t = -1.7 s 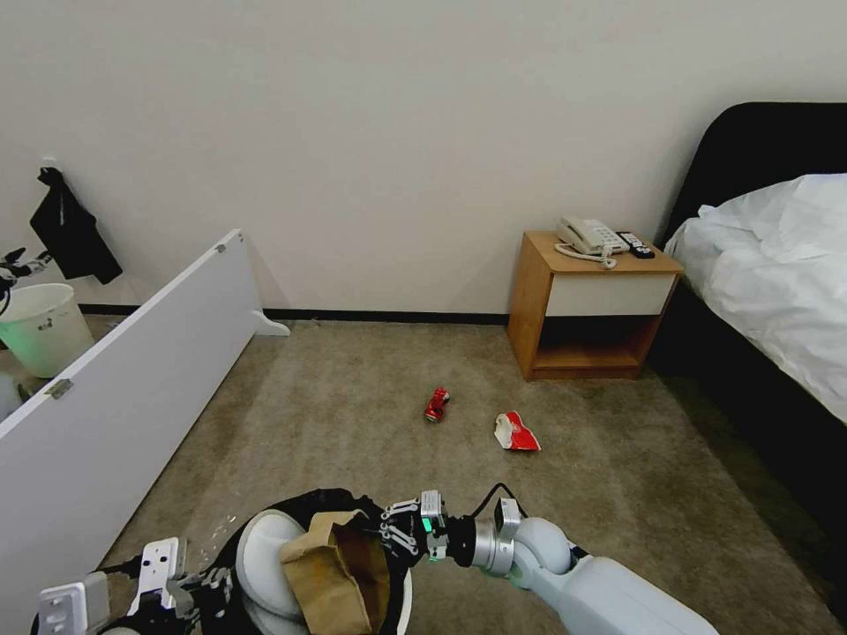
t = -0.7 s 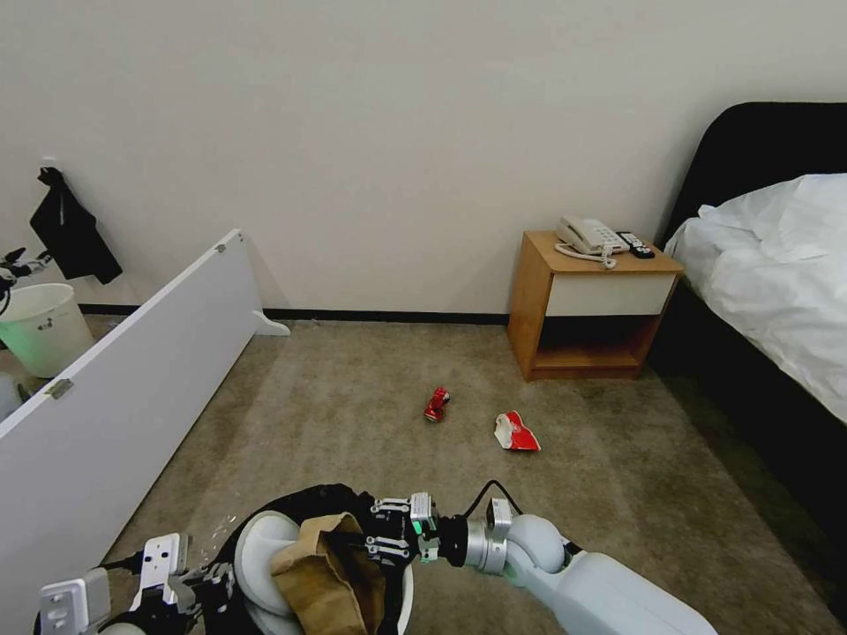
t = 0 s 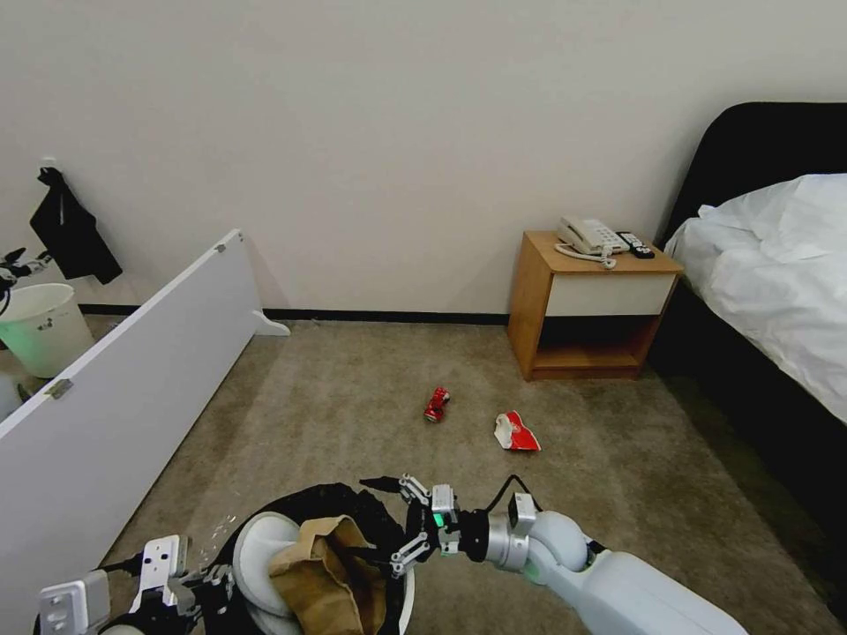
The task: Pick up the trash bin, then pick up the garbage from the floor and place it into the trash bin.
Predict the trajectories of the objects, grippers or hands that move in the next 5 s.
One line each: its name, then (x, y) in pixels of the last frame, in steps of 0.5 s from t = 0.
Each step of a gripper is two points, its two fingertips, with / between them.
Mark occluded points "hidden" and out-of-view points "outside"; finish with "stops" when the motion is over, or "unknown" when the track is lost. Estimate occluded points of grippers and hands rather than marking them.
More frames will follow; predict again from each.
white trash bin with black liner: (310, 577) (310, 575) (310, 573) (308, 568) (307, 564) stops
brown paper bag: (328, 581) (328, 579) (327, 578) (326, 575) (324, 571) (324, 571) (324, 570) (324, 569) (324, 568) (326, 584) (329, 601)
red and white paper wrapper: (516, 433) (516, 433) (516, 433) (516, 433) (516, 433) (519, 447) (527, 474) (535, 500) (543, 527) (551, 554) (559, 581)
crushed red soda can: (437, 405) (437, 405) (437, 405) (437, 405) (437, 405) (437, 417) (439, 439) (441, 462) (443, 484) (445, 507) (447, 530)
robot's left gripper: (237, 558)/(240, 558) (238, 558)/(241, 557) (236, 552)/(239, 552) (235, 543)/(238, 542) (234, 543)/(237, 542) (234, 544)/(237, 543) (235, 541)/(238, 540) (235, 539)/(238, 538) stops
robot's right gripper: (366, 485)/(354, 552) (411, 474)/(397, 538) (541, 397)/(500, 430) (666, 466)/(606, 473) (679, 520)/(612, 528) (665, 521)/(600, 532) (663, 521)/(598, 534) (662, 519)/(597, 533) (661, 519)/(597, 533) (659, 519)/(595, 534) (654, 517)/(590, 532)

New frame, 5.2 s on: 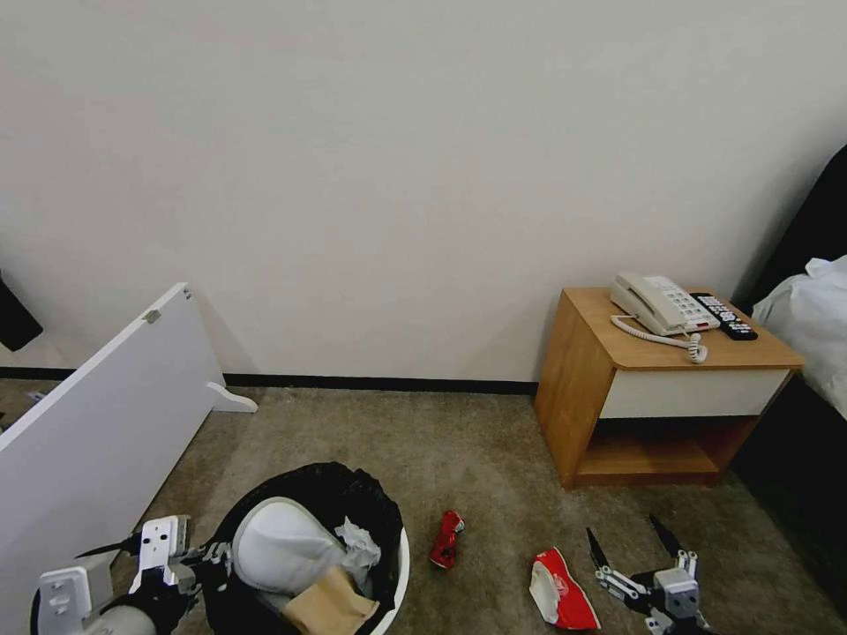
white trash bin with black liner: (307, 558) (303, 564) (296, 569) (295, 570) (293, 572) (291, 573) (290, 572) (292, 574) (295, 579) (299, 584) (300, 586)
brown paper bag: (330, 607) (324, 614) (319, 619) (317, 620) (315, 621) (313, 623) (313, 622) (314, 624) (317, 627) stops
red and white paper wrapper: (562, 591) (562, 591) (562, 591) (562, 591) (562, 591) (563, 591) (563, 589) (550, 550) (527, 485) (504, 420) (456, 412)
robot's left gripper: (233, 534)/(237, 534) (230, 542)/(233, 541) (223, 550)/(226, 549) (221, 552)/(224, 551) (218, 553)/(222, 553) (217, 554)/(220, 553) (215, 553)/(218, 552) (216, 552)/(219, 552) (218, 553)/(221, 553) (226, 564)/(229, 563) (227, 567)/(230, 566)
robot's right gripper: (651, 524)/(589, 535) (633, 537)/(578, 548) (619, 553)/(567, 558) (593, 571)/(546, 574) (581, 574)/(535, 580) (572, 561)/(527, 567) (562, 575)/(537, 580) (560, 579)/(558, 579) (570, 554)/(570, 554) (548, 434)/(548, 434) (423, 335)/(423, 336)

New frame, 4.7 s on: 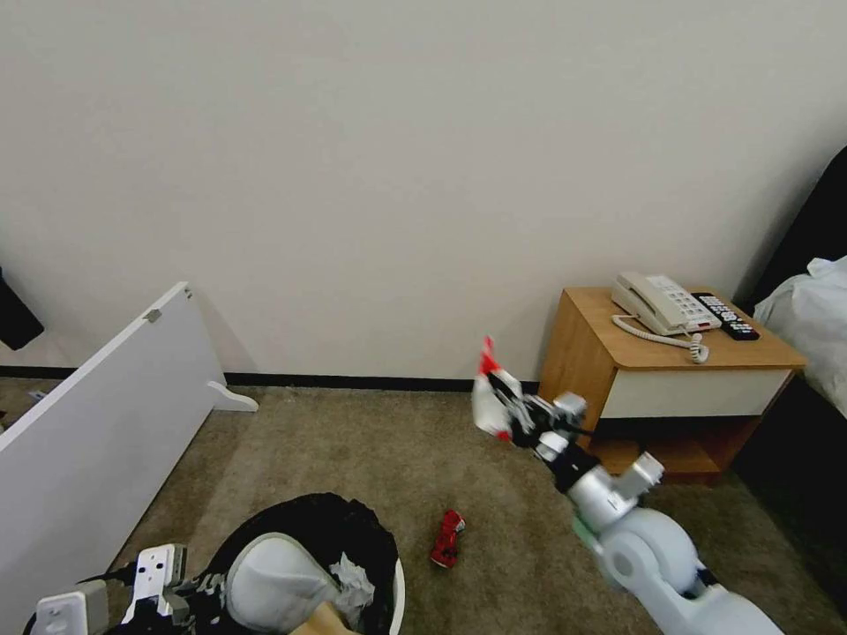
white trash bin with black liner: (300, 586) (299, 586) (298, 585) (297, 585) (300, 584) (303, 583) (304, 582) (304, 582) (303, 581) (294, 578) (284, 575)
red and white paper wrapper: (495, 394) (431, 424) (366, 455) (315, 483) (316, 504) (316, 526) (317, 543) (320, 556) (321, 561) (313, 560) (302, 556)
robot's left gripper: (227, 567)/(230, 566) (227, 566)/(230, 565) (223, 564)/(226, 563) (224, 564)/(227, 563) (224, 566)/(228, 565) (233, 563)/(236, 562) (234, 561)/(237, 561) (233, 563)/(237, 562) (231, 562)/(235, 561) (221, 558)/(224, 557) (207, 554)/(210, 553)
robot's right gripper: (500, 386)/(500, 386) (357, 321)/(357, 321) (299, 408)/(299, 408) (312, 489)/(312, 490) (306, 523)/(306, 523) (304, 535)/(304, 535) (319, 518)/(304, 549) (330, 491)/(301, 556) (355, 452)/(324, 511) (434, 383)/(393, 410) (455, 412)/(412, 428)

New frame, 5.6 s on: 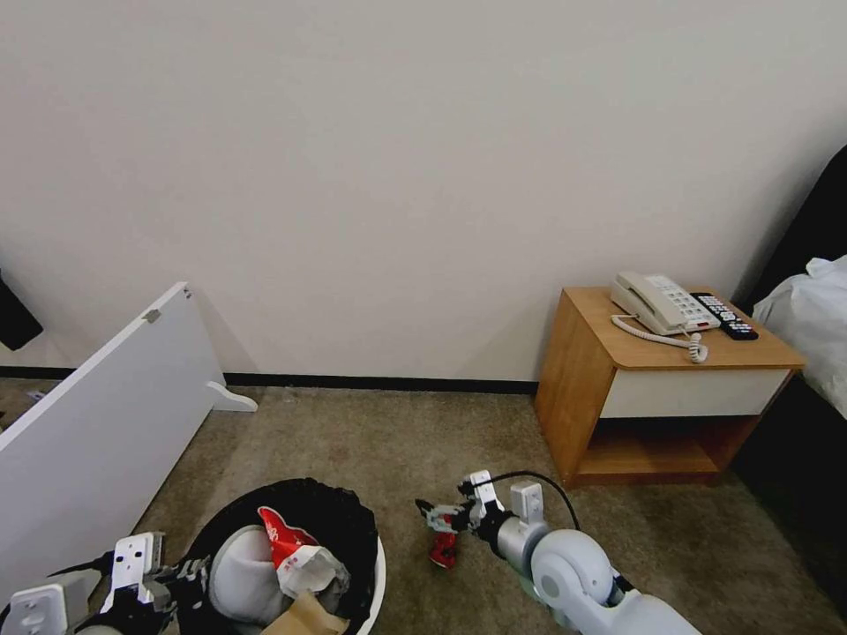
crushed red soda can: (447, 540) (447, 540) (447, 540) (447, 540) (447, 540) (447, 540) (450, 540) (454, 541) (466, 490) (480, 435) (397, 352)
robot's right gripper: (461, 493)/(418, 505) (493, 522)/(448, 533) (496, 529)/(452, 535) (472, 539)/(430, 543) (473, 534)/(431, 538) (473, 532)/(431, 536) (465, 537)/(434, 539) (458, 544)/(447, 545) (466, 538)/(454, 539) (486, 434)/(474, 435) (416, 336)/(405, 339)

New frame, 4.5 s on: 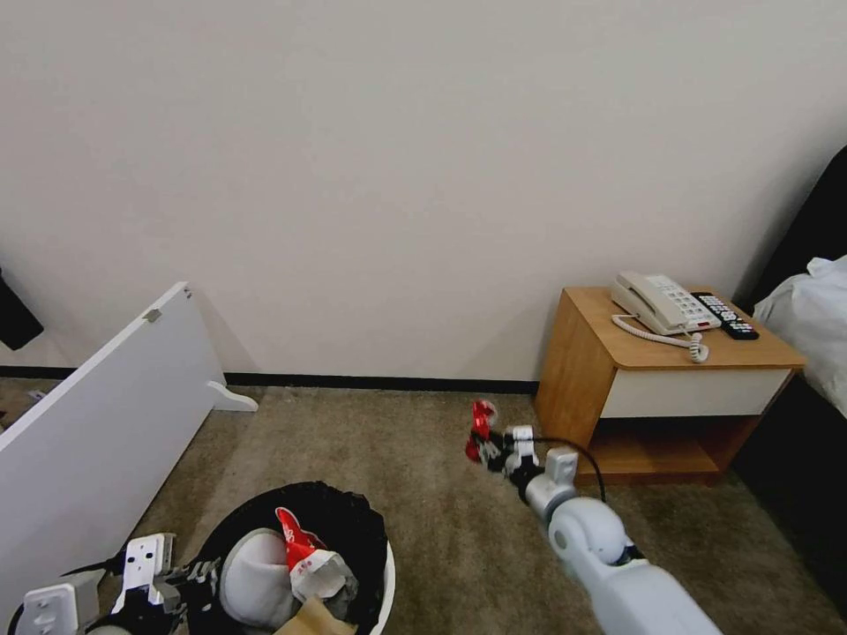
red and white paper wrapper: (312, 557) (312, 561) (312, 561) (311, 559) (312, 557) (313, 556) (316, 556) (322, 556) (330, 556) stops
crushed red soda can: (480, 431) (392, 346) (326, 360) (296, 430) (299, 485) (292, 524) (291, 537) (299, 549) (309, 565) (317, 576) (321, 577)
robot's right gripper: (485, 428)/(473, 429) (410, 332)/(399, 336) (307, 363)/(299, 380) (314, 426)/(310, 449) (316, 474)/(314, 498) (301, 526)/(301, 551) (304, 534)/(303, 558) (308, 508)/(304, 568) (313, 495)/(309, 579) (332, 444)/(323, 522) (521, 339)/(477, 363)

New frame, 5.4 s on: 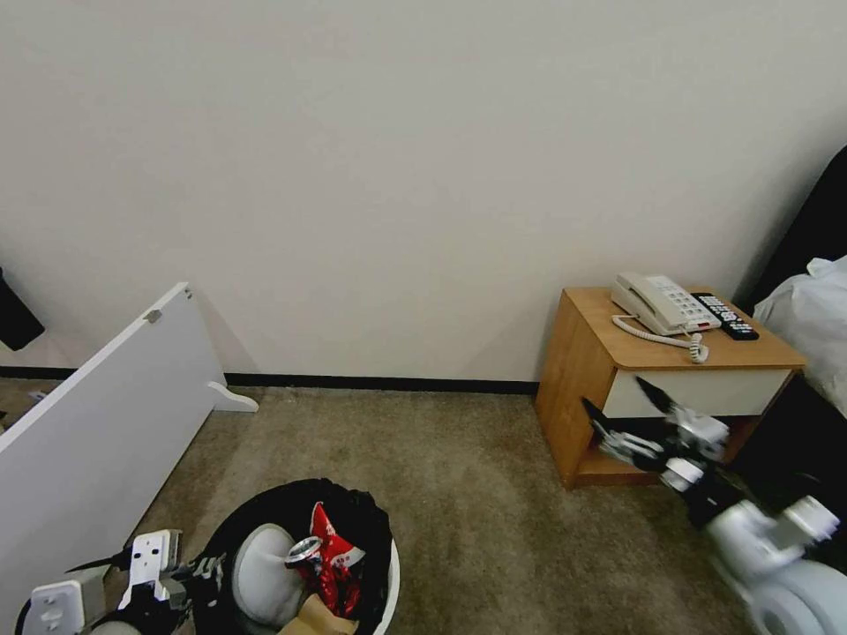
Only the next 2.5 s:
white trash bin with black liner: (296, 573) (299, 558) (300, 548) stops
brown paper bag: (318, 626) (316, 611) (314, 601) (313, 598) stops
red and white paper wrapper: (336, 550) (338, 532) (338, 520) (336, 518) stops
crushed red soda can: (322, 573) (325, 556) (326, 545) stops
robot's left gripper: (223, 549)/(226, 548) (224, 528)/(227, 528) (224, 512)/(227, 512) stops
robot's right gripper: (640, 384)/(587, 404) (768, 455)/(680, 464) (791, 459)/(695, 464) (782, 465)/(685, 465) (739, 472)/(651, 474) unknown

